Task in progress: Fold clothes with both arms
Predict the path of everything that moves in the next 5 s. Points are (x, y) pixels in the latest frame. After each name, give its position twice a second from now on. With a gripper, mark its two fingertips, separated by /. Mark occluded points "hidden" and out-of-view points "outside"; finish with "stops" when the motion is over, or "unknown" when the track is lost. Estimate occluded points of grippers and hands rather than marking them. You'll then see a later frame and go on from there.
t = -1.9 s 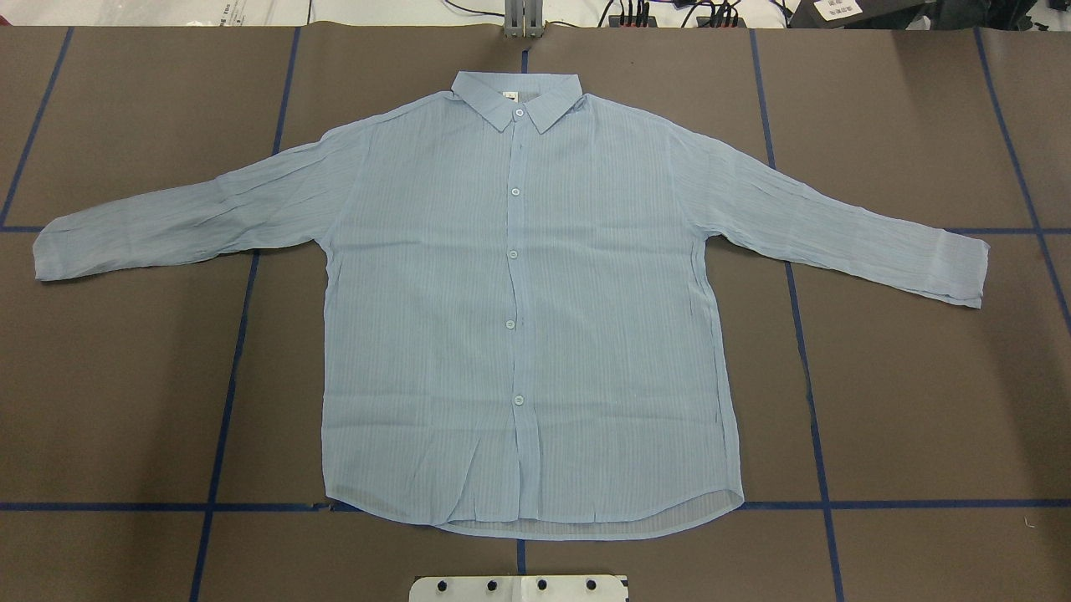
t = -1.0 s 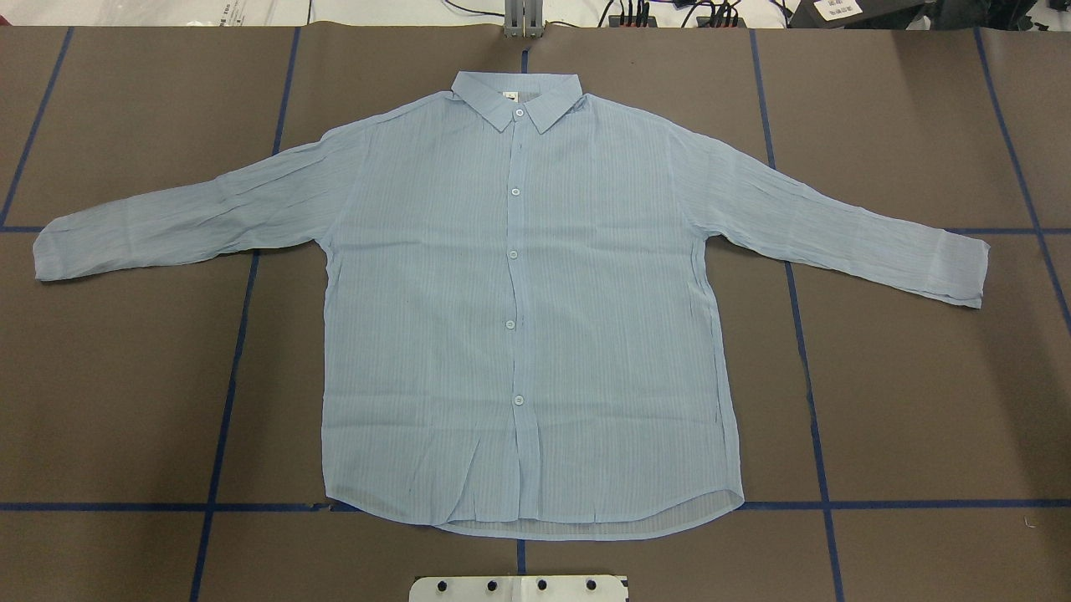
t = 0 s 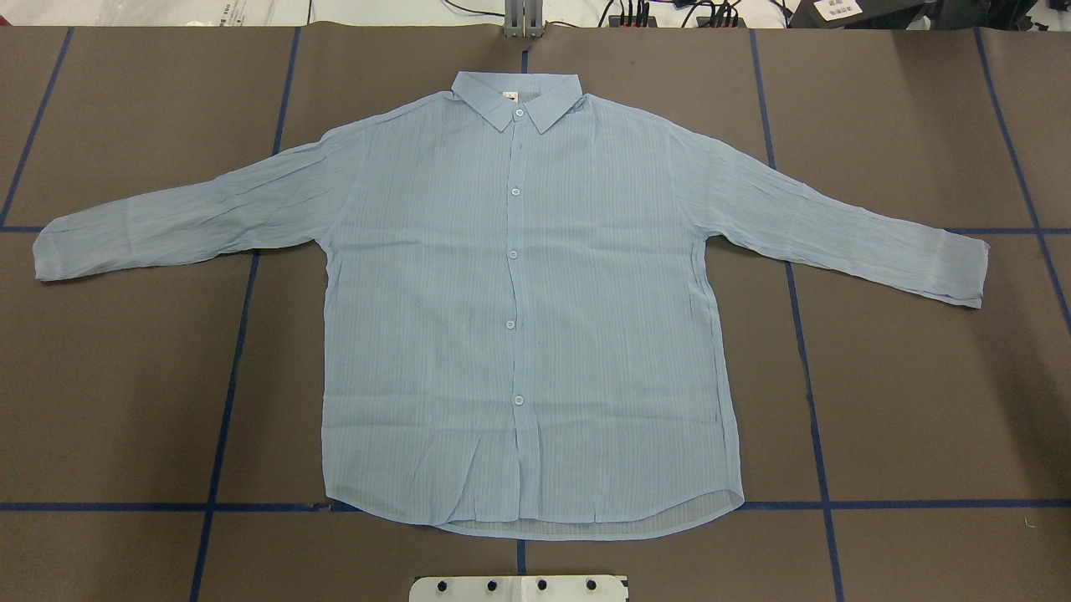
light blue button-up shirt: (517, 296) (517, 296) (517, 296) (517, 296) (517, 296) (517, 296) (514, 297) (506, 298) (499, 299) stops
robot's right gripper: outside (1006, 220)/(1066, 226) (968, 247)/(1019, 255) (958, 265)/(1003, 272) (954, 276)/(995, 280) (958, 278)/(979, 280) (960, 271)/(960, 271) (904, 218)/(904, 218) (723, 163)/(724, 163) (562, 184)/(562, 184) (475, 216)/(476, 216)

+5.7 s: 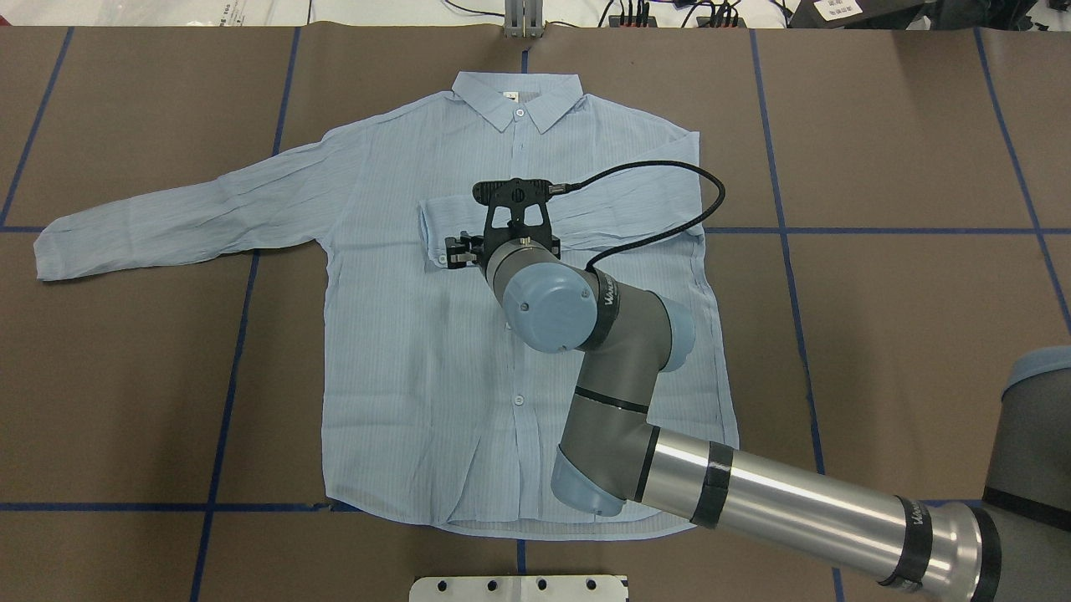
robot's left gripper: outside outside outside outside (24, 233)/(74, 241) (38, 247)/(86, 255) (37, 256)/(84, 264) (48, 265)/(91, 273) (73, 267)/(86, 269) (104, 238)/(107, 239) (187, 190)/(190, 190)
robot's right gripper: (468, 235)/(513, 231) (547, 155)/(613, 156) (704, 94)/(779, 91) (921, 96)/(993, 85) (1005, 127)/outside stops

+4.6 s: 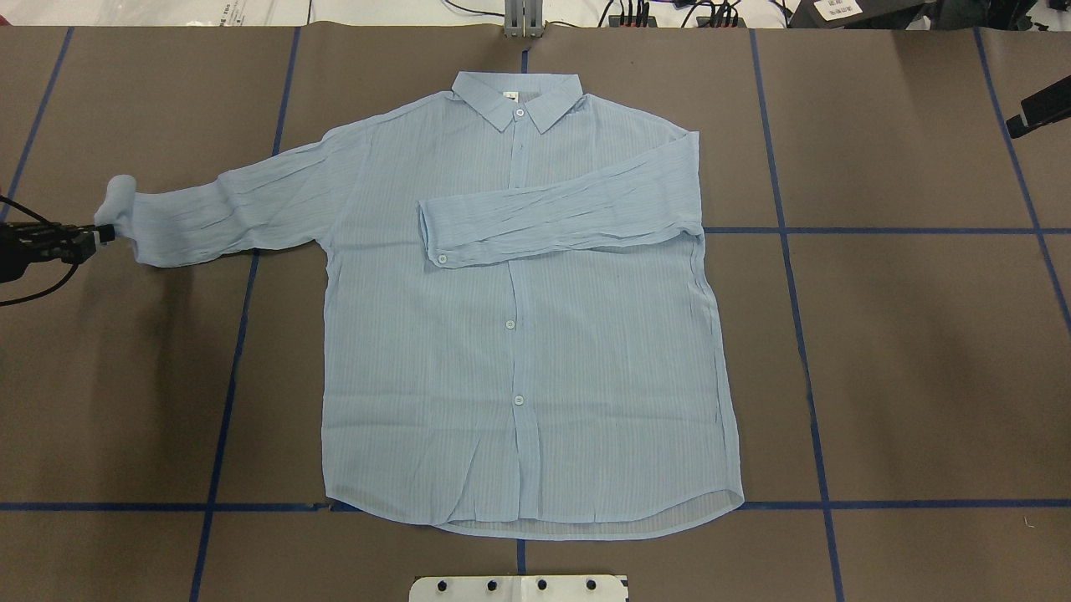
light blue button-up shirt: (497, 304) (508, 306) (515, 308) stops
robot's left gripper: (111, 232)/(113, 233) (203, 181)/(206, 181) (370, 151)/(373, 150) (483, 167)/(486, 167) (541, 212)/(552, 211) (527, 231)/(578, 236) (481, 243)/(539, 259) (412, 246)/(466, 266) (334, 274)/(391, 295) (292, 363)/(353, 376) (299, 452)/(361, 458)
robot's right gripper: (1011, 130)/outside (1010, 131)/outside (1011, 131)/outside (1010, 130)/outside (1009, 129)/outside (1007, 126)/outside (936, 131)/(1004, 132) (801, 165)/(868, 169) (760, 254)/(828, 264) (756, 355)/(826, 367) (744, 379)/(814, 390)

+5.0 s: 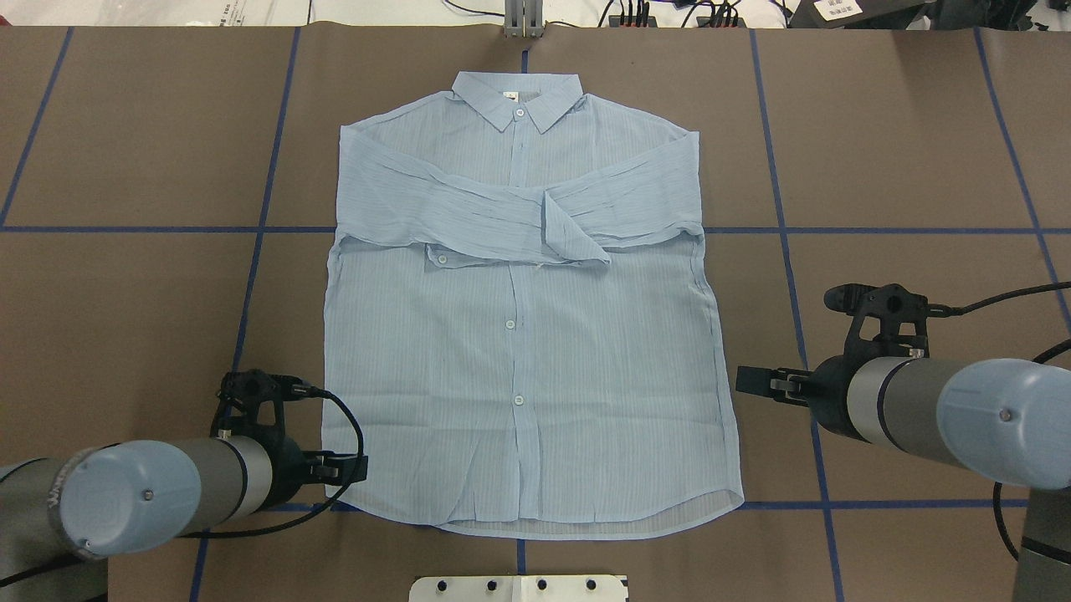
robot's left gripper: (298, 450)/(361, 456) (315, 481)/(367, 484) (330, 484)/(362, 486) (341, 482)/(350, 482) (352, 478)/(352, 478) (360, 475)/(360, 475) (362, 469)/(362, 469) stops
robot's right gripper: (744, 379)/(815, 390) (742, 382)/(813, 392) (743, 381)/(813, 391) (742, 381)/(813, 391) (736, 389)/(806, 400) (722, 415)/(790, 430) (709, 439)/(766, 453) (710, 466)/(749, 474) (720, 475)/(751, 481) (727, 481)/(749, 485) (733, 481)/(733, 481)

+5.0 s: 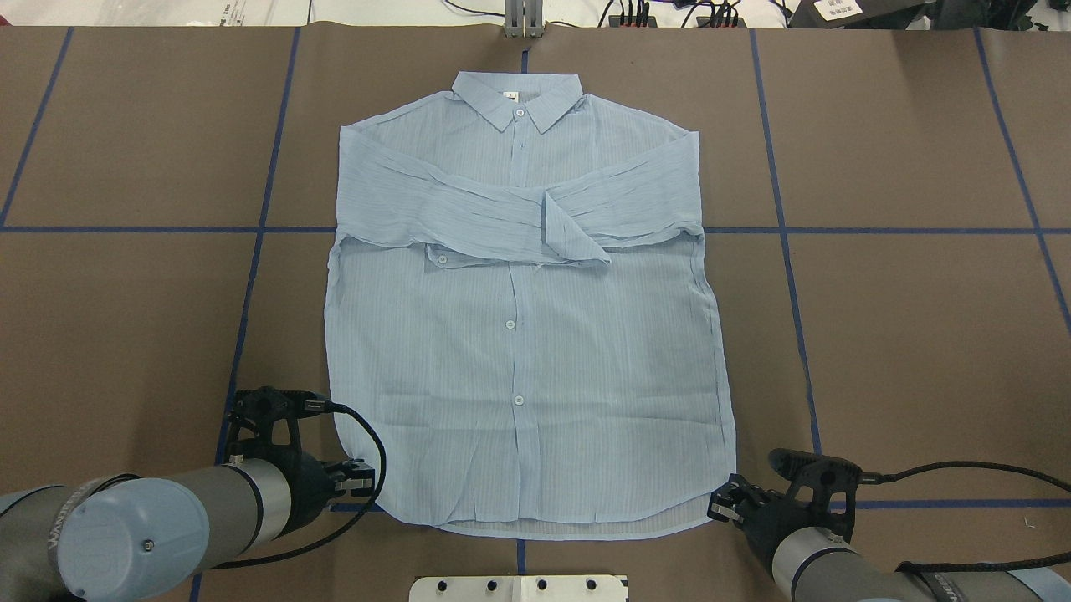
light blue button-up shirt: (522, 311) (532, 349) (535, 379) (534, 344) (532, 285) (524, 261) stops
robot's left gripper: (361, 466)/(361, 466) (360, 478)/(360, 478) (283, 483)/(284, 483) (292, 398)/(292, 398) (301, 251)/(302, 251) (330, 179)/(330, 179) (354, 163)/(354, 163) (350, 174)/(351, 174) (356, 188)/(356, 189) (332, 189)/(372, 200) (315, 257)/(373, 271)
robot's right gripper: (733, 481)/(733, 481) (774, 476)/(774, 476) (811, 485)/(811, 485) (804, 401)/(804, 401) (781, 257)/(781, 257) (731, 150)/(731, 150) (713, 145)/(713, 145) (704, 184)/(704, 184) (702, 198)/(702, 198) (696, 184)/(738, 186) (694, 185)/(759, 187)

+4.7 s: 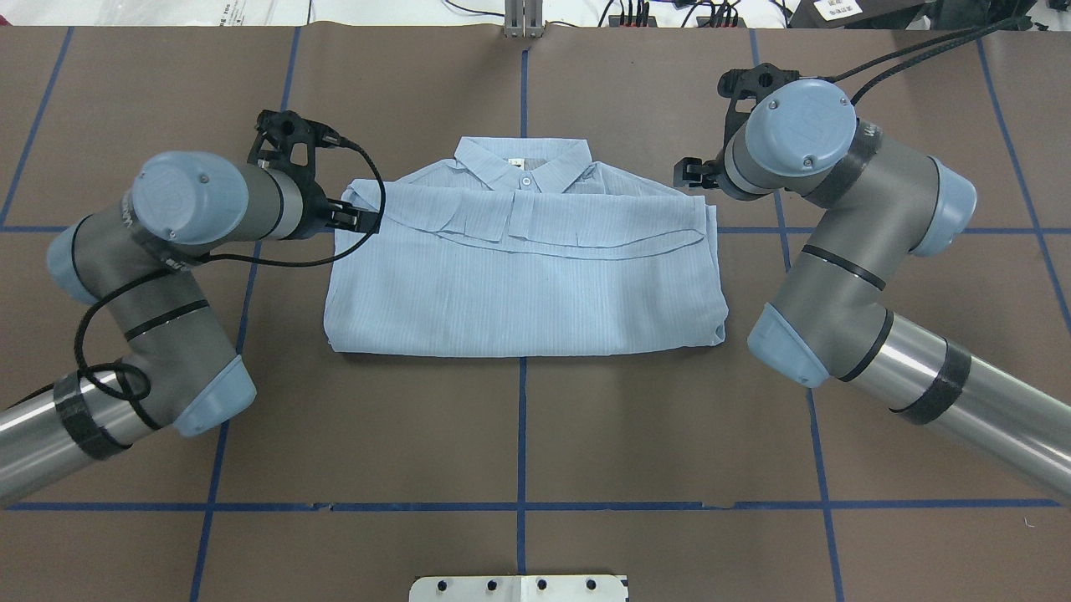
light blue button-up shirt: (525, 259) (525, 259) (525, 259) (525, 259) (510, 263) (493, 266) (455, 254) (426, 221) (415, 210) stops
robot's left gripper: (316, 204)/(373, 220) (322, 287)/(380, 300) (332, 315)/(375, 324) (336, 320)/(368, 327) (329, 331)/(329, 331) (281, 291)/(281, 291) (260, 168)/(260, 169) (270, 96)/(270, 96) (234, 75)/(260, 88) (210, 92)/(263, 119) (207, 93)/(260, 120)
robot's right gripper: (694, 184)/(754, 186) (695, 185)/(759, 187) (696, 185)/(760, 188) (695, 185)/(760, 187) (694, 185)/(759, 187) (688, 184)/(752, 187) (648, 186)/(711, 192) (626, 192)/(690, 199) (582, 179)/(642, 196) (514, 152)/(562, 183) (515, 164)/(556, 192)

